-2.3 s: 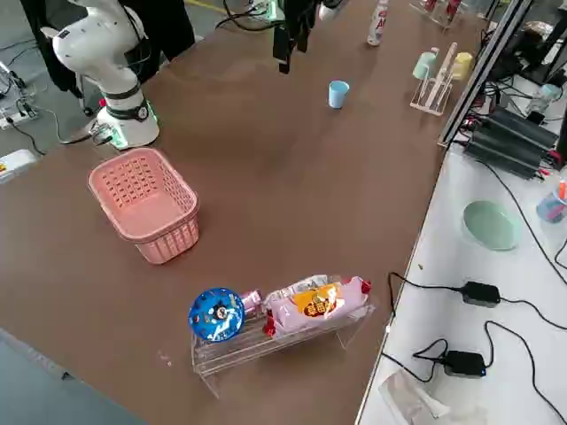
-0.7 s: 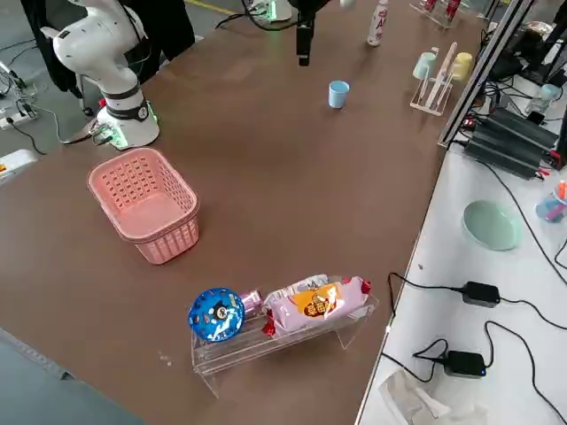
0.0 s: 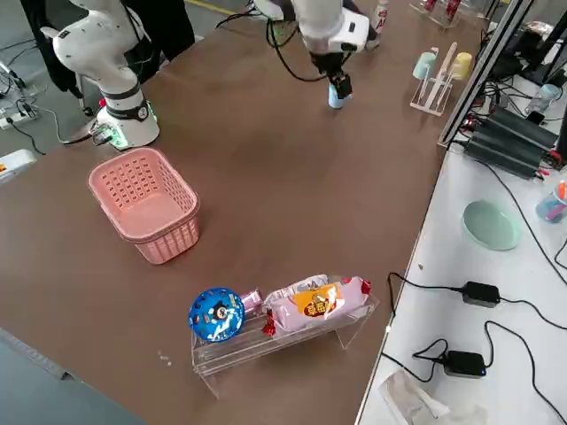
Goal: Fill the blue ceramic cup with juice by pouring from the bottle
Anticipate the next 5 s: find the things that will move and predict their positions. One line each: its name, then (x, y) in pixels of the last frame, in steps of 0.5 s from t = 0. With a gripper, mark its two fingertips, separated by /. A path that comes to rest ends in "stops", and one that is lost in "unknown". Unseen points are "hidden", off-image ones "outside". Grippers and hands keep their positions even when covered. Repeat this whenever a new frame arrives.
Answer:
robot's left gripper: outside outside outside outside outside (380, 7)/(396, 14) (375, 15)/(391, 21) (371, 18)/(387, 24) (369, 21)/(384, 26) (371, 23)/(381, 26) (378, 18)/(387, 21)
robot's right gripper: (341, 96)/(323, 73) (350, 112)/(329, 94) (351, 114)/(332, 100) (347, 117)/(329, 104) (347, 110)/(328, 101) (345, 112)/(327, 102) (346, 110)/(328, 99) (345, 110)/(327, 100) (344, 108)/(326, 98) stops

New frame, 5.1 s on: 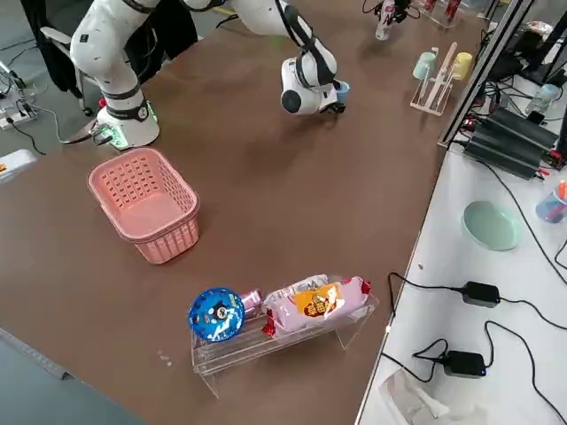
white and pink juice bottle: (385, 18) (387, 24) (389, 29) (389, 36) (385, 45) (379, 50) (372, 54) (369, 55) (365, 57) stops
robot's left gripper: (379, 19)/(388, 22) (382, 25)/(392, 28) (384, 32)/(393, 36) (384, 41)/(393, 44) (379, 50)/(389, 53) (371, 55)/(381, 58) (366, 61)/(376, 63) (361, 62)/(371, 65) (362, 63)/(372, 65) (357, 68)/(366, 69) (355, 72)/(364, 73)

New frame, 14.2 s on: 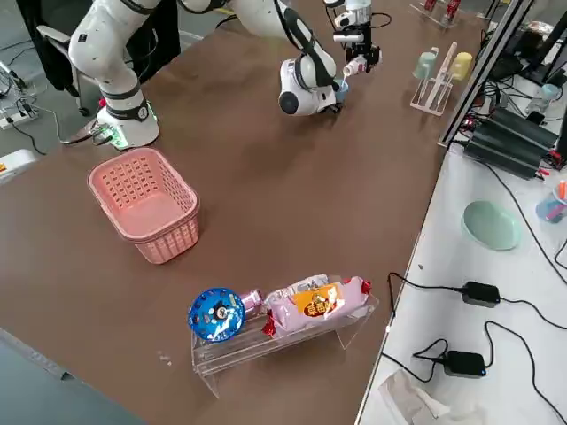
white and pink juice bottle: (361, 64) (358, 65) (356, 67) (364, 58) (375, 45) (382, 34) (383, 24) (383, 14) (385, 12) (386, 17) (388, 21)
robot's left gripper: (361, 72)/(369, 73) (358, 73)/(367, 74) (354, 78)/(363, 78) (355, 76)/(363, 77) (368, 61)/(377, 63) (379, 43)/(387, 45) (380, 25)/(388, 28) (378, 9)/(386, 11) (382, 10)/(390, 11) (385, 19)/(393, 20) (384, 22)/(392, 24)
robot's right gripper: (339, 104)/(327, 97) (339, 104)/(327, 97) (339, 105)/(327, 98) (339, 105)/(327, 98) (339, 105)/(327, 98) (339, 106)/(325, 97) (340, 106)/(325, 97) (340, 106)/(323, 95) (340, 108)/(323, 97) (346, 104)/(328, 93) (352, 111)/(332, 104)

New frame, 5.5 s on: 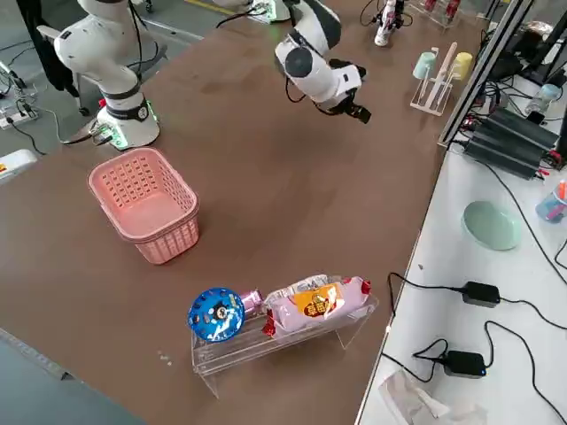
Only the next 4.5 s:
robot's left gripper: (381, 26)/(389, 28) (380, 25)/(391, 28) (378, 23)/(395, 28) (380, 19)/(397, 23) (381, 18)/(398, 21) (390, 7)/(407, 11) outside outside outside outside
robot's right gripper: (365, 121)/(343, 112) (375, 128)/(358, 110) (372, 120)/(371, 99) (361, 114)/(370, 94) (329, 89)/(344, 71) (280, 64)/(303, 48) (292, 74)/(311, 57) stops

